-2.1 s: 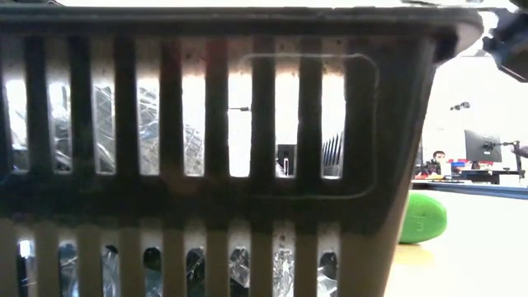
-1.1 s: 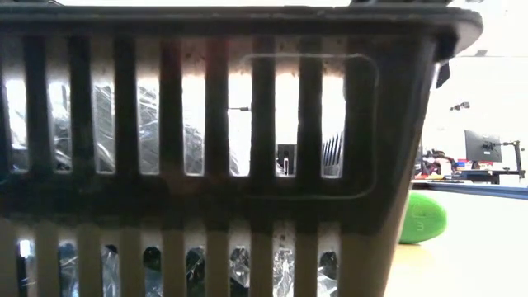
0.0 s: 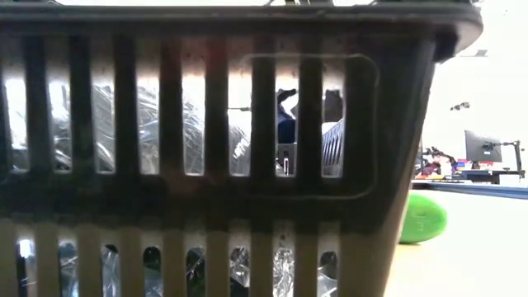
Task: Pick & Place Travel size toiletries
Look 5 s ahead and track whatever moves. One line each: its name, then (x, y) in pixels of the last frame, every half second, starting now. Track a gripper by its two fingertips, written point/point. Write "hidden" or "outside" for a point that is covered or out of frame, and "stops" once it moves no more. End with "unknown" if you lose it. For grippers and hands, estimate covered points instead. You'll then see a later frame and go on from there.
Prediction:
green toothbrush case: (414, 218) (414, 218) (414, 218) (414, 218) (414, 218) (414, 218) (414, 218) (414, 218) (415, 216) (417, 214) (416, 199)
robot gripper: (285, 125)/(294, 122) (278, 127)/(298, 123) (271, 128)/(302, 124) (278, 118)/(315, 115) (296, 101)/(335, 99) (318, 96)/(358, 95) (363, 140)/(392, 137) (366, 171)/(395, 165) (372, 192)/(398, 183) (381, 206)/(401, 196) (380, 196)/(400, 193)

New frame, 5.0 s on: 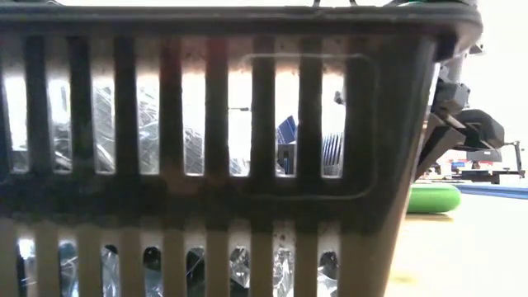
green toothbrush case: (416, 199) (422, 199) (428, 199) stops
robot gripper: (380, 196)/(400, 193) (382, 191)/(402, 188) (384, 187)/(404, 183) (388, 156)/(410, 154) (389, 139)/(417, 137) (386, 149)/(419, 147) stops

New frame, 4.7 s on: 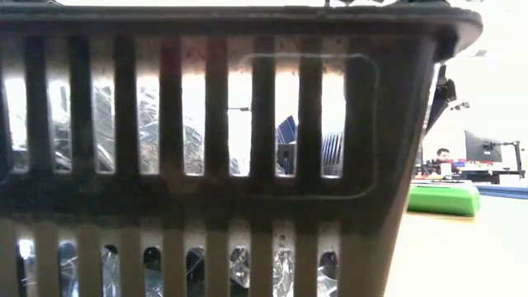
robot gripper: (384, 150)/(419, 148) (388, 155)/(419, 153) (407, 186)/(435, 179) (422, 210)/(447, 200) (422, 210)/(447, 200) (422, 210)/(447, 200) (421, 210)/(444, 200) (419, 210)/(441, 201) (419, 210)/(436, 202) (418, 210)/(434, 202) (418, 210)/(432, 202)

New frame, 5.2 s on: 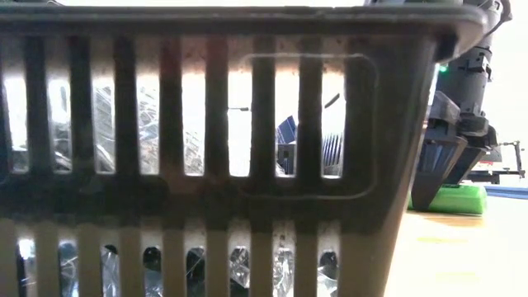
green toothbrush case: (437, 199) (437, 197) (436, 193) hidden hidden (310, 78) hidden hidden hidden hidden hidden
robot gripper: (418, 210)/(431, 202) (417, 208)/(431, 200) (410, 193)/(423, 187) (380, 142)/(391, 137) (340, 107)/(351, 103) (303, 84)/(314, 80) (282, 107)/(292, 103) (260, 130)/(270, 127) (258, 139)/(269, 136) (255, 144)/(272, 141) (253, 137)/(276, 133)

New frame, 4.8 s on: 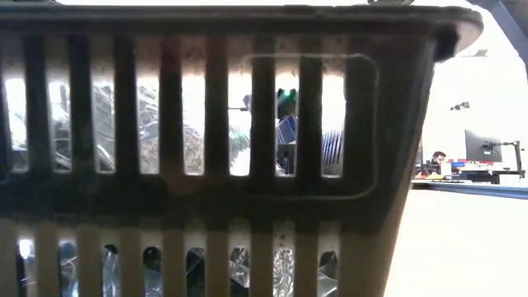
robot gripper: (252, 144)/(276, 140) (254, 125)/(276, 122) (260, 70)/(282, 66) (319, 47)/(343, 43) (396, 37)/(421, 31) outside outside outside outside outside outside

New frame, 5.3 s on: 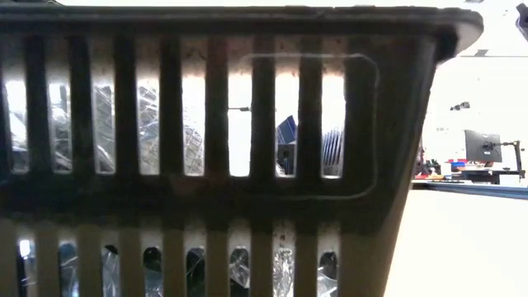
flat toiletry packet: hidden hidden hidden (505, 110) hidden (290, 106) (269, 117) hidden hidden hidden hidden
robot gripper: outside outside outside outside (384, 97)/(394, 92) (287, 109)/(297, 104) (268, 122)/(279, 117) (265, 122)/(293, 118) (276, 113)/(314, 109) (311, 92)/(345, 88) (345, 70)/(376, 66)

